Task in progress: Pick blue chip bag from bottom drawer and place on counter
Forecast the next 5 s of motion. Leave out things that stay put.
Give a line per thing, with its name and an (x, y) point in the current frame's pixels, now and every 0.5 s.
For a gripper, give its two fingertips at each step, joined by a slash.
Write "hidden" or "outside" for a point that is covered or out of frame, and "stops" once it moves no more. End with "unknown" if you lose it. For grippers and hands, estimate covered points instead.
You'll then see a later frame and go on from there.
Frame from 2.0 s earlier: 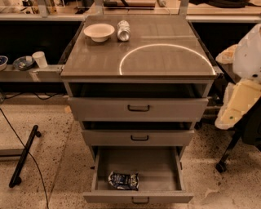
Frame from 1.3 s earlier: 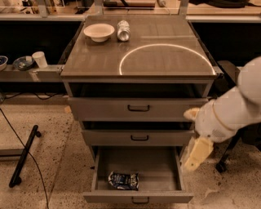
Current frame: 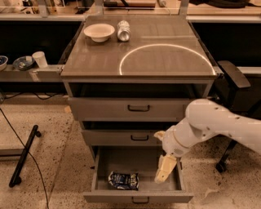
robot gripper with yellow fingers: (155, 135)/(158, 181) (144, 146)/(147, 190) (141, 149)/(144, 192) (136, 147)/(138, 188) (132, 148)/(136, 187) (130, 149)/(135, 188) (128, 150)/(141, 187) (125, 152)/(144, 187) (123, 153)/(145, 187) (122, 154)/(143, 188) (120, 155)/(142, 189)

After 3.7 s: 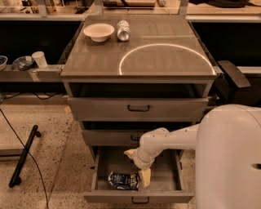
robot gripper with yellow fingers: (124, 153)/(146, 187) (123, 154)/(144, 187) (121, 155)/(143, 188) (120, 155)/(142, 188) (120, 156)/(144, 188) (119, 162)/(147, 188) (117, 165)/(148, 188) (119, 165)/(150, 184) (122, 167)/(153, 180) (124, 166)/(153, 180) (127, 165)/(153, 180)

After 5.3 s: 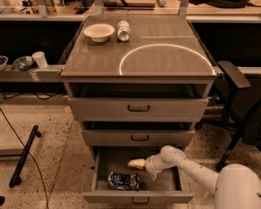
blue chip bag: (124, 181) (124, 181) (124, 181) (124, 181) (126, 182) (126, 183) (125, 182) (124, 181) (123, 180) (122, 174) (119, 164)
robot gripper with yellow fingers: (128, 164)/(153, 180) (130, 167)/(151, 182) (131, 172)/(147, 184) (133, 177)/(143, 184) (136, 180)/(140, 182) (135, 178)/(137, 181) (134, 174)/(135, 177) (133, 171)/(134, 173) (131, 170)/(132, 172) (129, 164)/(130, 167) (127, 154)/(128, 156)

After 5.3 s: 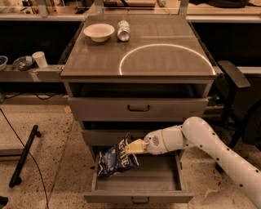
blue chip bag: (118, 159) (115, 156) (109, 147) (114, 140) (117, 130) (116, 111) (117, 104) (106, 93) (93, 72) (90, 61) (87, 66)
robot gripper with yellow fingers: (126, 149)/(127, 151) (122, 146)/(123, 147) (116, 138)/(118, 139) (122, 133)/(123, 134) (123, 122)/(125, 124) (124, 102)/(126, 103) (125, 94)/(126, 96) (115, 82)/(117, 84) (102, 59)/(104, 61) (97, 50)/(100, 52) (93, 56)/(96, 57)

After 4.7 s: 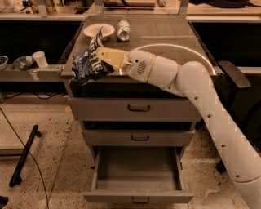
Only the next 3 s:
blue chip bag: (91, 62) (85, 68) (86, 69) (89, 60) (88, 40) (84, 42) (92, 55)
robot gripper with yellow fingers: (97, 52)/(99, 53) (91, 58)/(94, 58) (94, 57)/(96, 58) (96, 47)/(99, 48) (93, 26)/(95, 26) (89, 21)/(94, 21) (94, 23)/(107, 22)

